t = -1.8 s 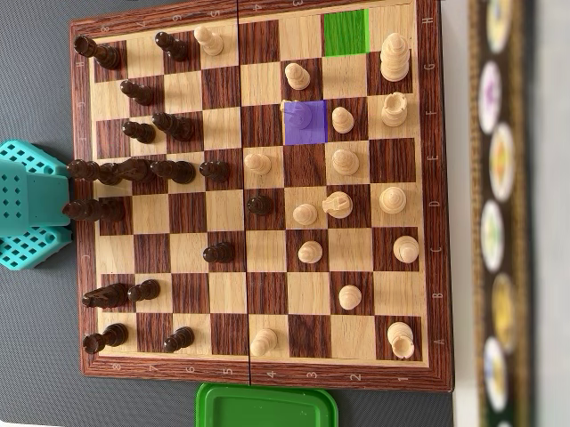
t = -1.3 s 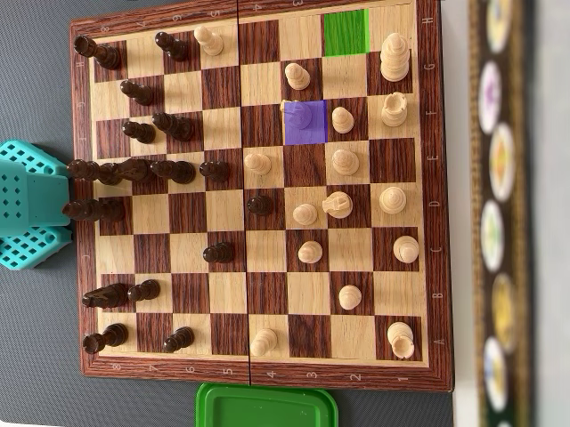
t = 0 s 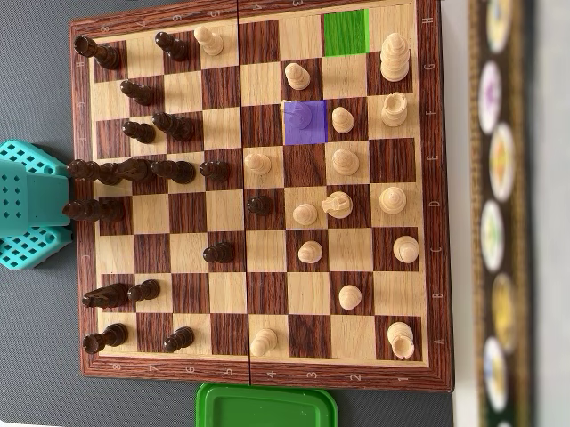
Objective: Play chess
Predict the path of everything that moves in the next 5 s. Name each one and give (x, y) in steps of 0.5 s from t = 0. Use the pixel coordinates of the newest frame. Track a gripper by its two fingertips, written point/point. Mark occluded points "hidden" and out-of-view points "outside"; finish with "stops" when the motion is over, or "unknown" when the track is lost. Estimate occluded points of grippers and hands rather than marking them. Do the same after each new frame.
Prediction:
turquoise robot gripper: outside outside outside outside outside outside outside (47, 125)/(60, 155) (111, 96)/(128, 129) (194, 76)/(209, 111) (241, 76)/(256, 109)

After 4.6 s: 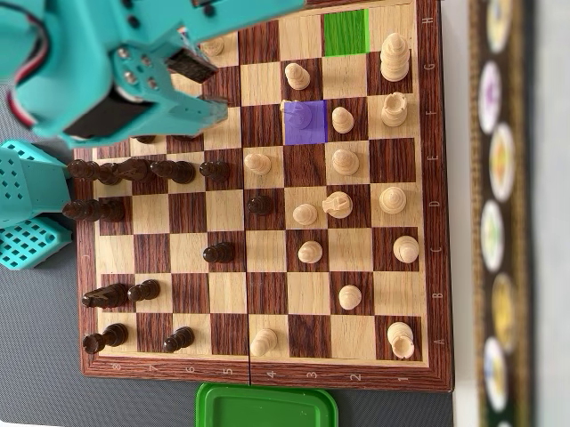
white knight chess piece: (297, 114) (297, 114) (297, 114) (297, 114) (297, 114) (297, 114) (297, 114) (295, 113) (294, 112) (290, 110) (274, 110)
turquoise robot gripper: (211, 72)/(226, 108) (248, 77)/(264, 109) (269, 88)/(280, 118) (290, 95)/(302, 131) (304, 103)/(316, 143) (305, 108)/(315, 147) (299, 105)/(309, 142) (296, 104)/(302, 127) (295, 103)/(300, 121) (290, 103)/(294, 120) (275, 101)/(282, 120)

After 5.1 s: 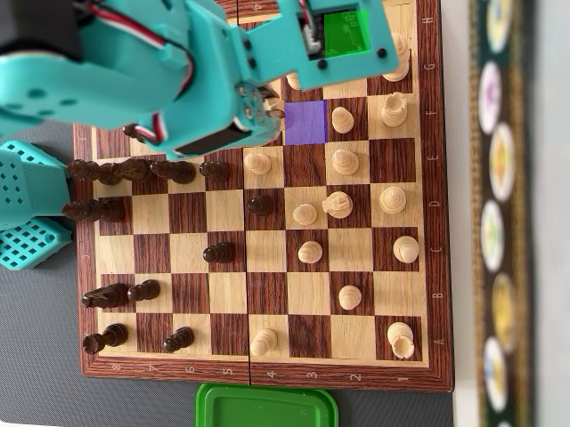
white knight chess piece: (270, 109) (265, 90) (269, 41) (287, 12) (307, 9) (322, 16) (335, 24) (338, 27) stops
turquoise robot gripper: (272, 101)/(280, 120) (261, 76)/(269, 94) (260, 26)/(268, 43) (280, 3)/(288, 11) (306, 0)/(314, 8) (321, 5)/(329, 17) (333, 12)/(341, 27) (336, 16)/(346, 38) (338, 20)/(350, 50) (337, 19)/(352, 54) (333, 10)/(349, 46)

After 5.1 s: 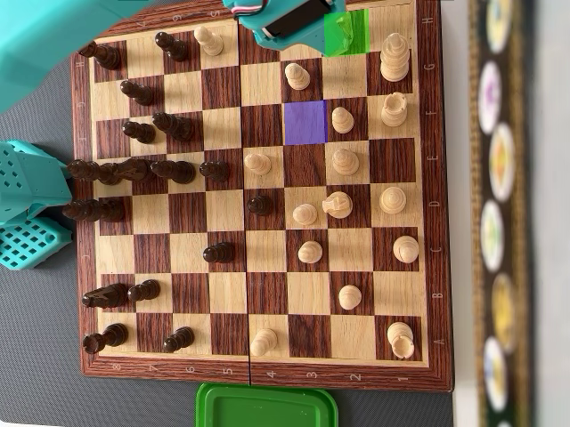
turquoise robot gripper: (332, 8)/(348, 44) (314, 0)/(332, 35) (280, 22)/(300, 66) (220, 90)/(234, 154) (169, 135)/(173, 209) (108, 151)/(119, 230) outside outside outside outside outside

